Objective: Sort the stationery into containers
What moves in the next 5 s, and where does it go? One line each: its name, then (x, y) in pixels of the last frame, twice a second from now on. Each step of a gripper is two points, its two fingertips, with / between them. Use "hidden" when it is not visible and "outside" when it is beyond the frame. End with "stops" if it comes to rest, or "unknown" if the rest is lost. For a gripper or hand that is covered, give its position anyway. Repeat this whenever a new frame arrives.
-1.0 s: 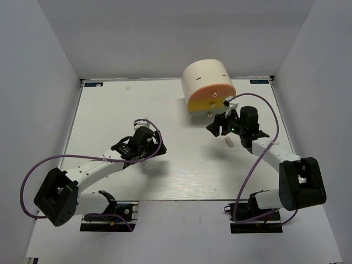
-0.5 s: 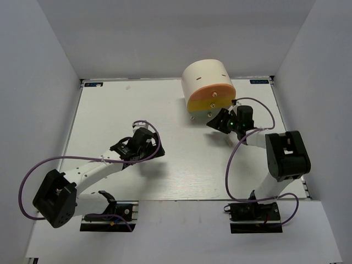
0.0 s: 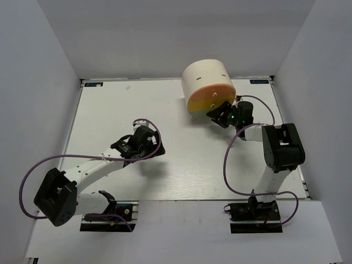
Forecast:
grey drawer with knob: (208, 111) (208, 111) (209, 113) (210, 117) stops
small yellow-brown eraser: hidden hidden hidden hidden hidden (159, 147) hidden hidden hidden hidden (207, 118)
robot's left gripper: (148, 154)/(164, 150) (149, 154)/(165, 150) (149, 153)/(166, 149) (150, 155)/(166, 151) (151, 149)/(164, 147) (156, 145)/(162, 144) (182, 114)/(187, 114) (194, 112)/(199, 111) (197, 111)/(203, 110) (194, 112)/(205, 110) (182, 114)/(194, 113)
robot's right gripper: (207, 114)/(212, 119) (208, 113)/(211, 115) (209, 118)/(211, 120) (207, 122)/(214, 129) (213, 129)/(218, 134) (218, 130)/(228, 134) (234, 134)/(235, 134) (235, 135)/(235, 135) (230, 137)/(238, 136) (230, 139)/(239, 137) (225, 145)/(234, 142)

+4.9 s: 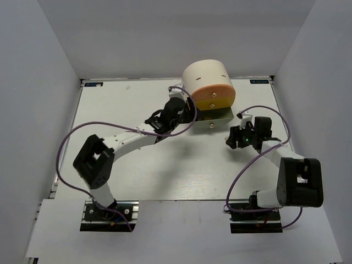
grey drawer with knob: (211, 118) (211, 118) (211, 118) (211, 118) (211, 118) (211, 118) (211, 118) (210, 116) (208, 113) (206, 110) (206, 110)
white eraser: (229, 142) (227, 140) (222, 132) (222, 109) hidden hidden hidden hidden hidden hidden hidden
robot's left gripper: (189, 112)/(200, 111) (165, 129)/(177, 127) (161, 136)/(173, 134) (159, 138)/(171, 135) (158, 139)/(170, 137) (158, 140)/(170, 138) (157, 140)/(169, 137) (157, 141)/(169, 138) (156, 142)/(168, 139) stops
robot's right gripper: (226, 142)/(235, 139) (228, 143)/(231, 142) (222, 135)/(224, 133) (223, 113)/(225, 110) (220, 113)/(225, 106) (214, 120)/(214, 120) (214, 122)/(214, 122) (212, 119)/(212, 119) (210, 115)/(210, 115) (208, 113)/(209, 111) (204, 121)/(209, 110)

